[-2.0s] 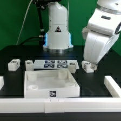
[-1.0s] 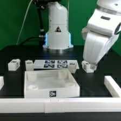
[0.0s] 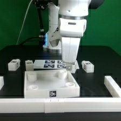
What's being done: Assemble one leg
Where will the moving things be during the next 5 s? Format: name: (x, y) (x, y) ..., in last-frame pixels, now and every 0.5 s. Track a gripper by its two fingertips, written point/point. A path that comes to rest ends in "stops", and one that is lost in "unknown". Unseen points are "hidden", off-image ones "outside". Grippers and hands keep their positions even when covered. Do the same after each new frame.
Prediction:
white square tabletop: (50, 83) (50, 83) (50, 83) (51, 83) (54, 83) (63, 85) (78, 87) (85, 90) stops
gripper: (69, 69)/(70, 61) (60, 71)/(57, 64) (52, 78)/(48, 69) (50, 76)/(48, 71) (49, 74)/(49, 73) (59, 74)/(59, 73) (78, 77)/(77, 76) (84, 79)/(83, 78) (84, 83)/(82, 75) (84, 82)/(82, 74) (83, 67)/(85, 60)

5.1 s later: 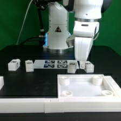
white table leg with tags: (88, 67) (88, 67) (88, 67) (88, 67) (88, 67) (88, 67) (88, 67) (88, 67) (90, 63) (93, 55) (94, 53)
gripper: (83, 67)/(85, 61) (80, 66)/(89, 61) (82, 64)/(97, 62) (81, 64)/(96, 61) (85, 61)/(100, 60) (81, 66)/(96, 64) (82, 67)/(95, 65) (85, 67)/(92, 66) (86, 65)/(92, 64) (90, 50)/(97, 49) (92, 52)/(98, 52)

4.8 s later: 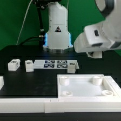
white table leg with tags: (94, 53) (95, 53) (104, 55) (105, 56) (104, 65) (103, 68) (107, 71) (112, 76) (112, 78) (111, 81) (110, 82)
gripper: (92, 53)/(98, 52) (91, 51)/(99, 51) (100, 52)/(108, 51) (101, 53)/(109, 52) (100, 61)/(109, 60) (98, 64)/(107, 62) (102, 67)/(111, 66) (106, 72)/(116, 70) (106, 73)/(115, 72) (105, 77)/(114, 75) (104, 78)/(113, 77)

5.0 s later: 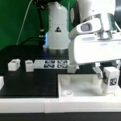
gripper: (104, 78)/(113, 77) (100, 79)/(117, 76) (100, 76)/(120, 73) (101, 74)/outside (97, 73)/(117, 70) (99, 75)/(119, 71) (102, 75)/(120, 71) (106, 74)/(116, 72) (106, 73)/(117, 74) (108, 72)/(118, 75) (101, 74)/outside

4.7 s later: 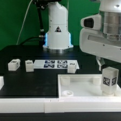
gripper: (105, 71)/outside (102, 76)/outside (101, 79)/(120, 74) (105, 78)/(116, 75) (104, 77)/(115, 77) (106, 76)/(115, 79) (103, 74)/outside (102, 77)/outside (103, 81)/outside (107, 79)/(116, 77) (103, 78)/(114, 79)

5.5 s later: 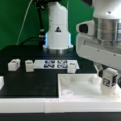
gripper: (102, 77)/(115, 81) (99, 77)/outside (101, 81)/outside (102, 82)/(116, 77) (105, 81)/(115, 80) (103, 79)/(113, 82) (102, 78)/(111, 83) (98, 77)/outside (100, 80)/outside (101, 83)/(116, 78) (103, 80)/(114, 81)

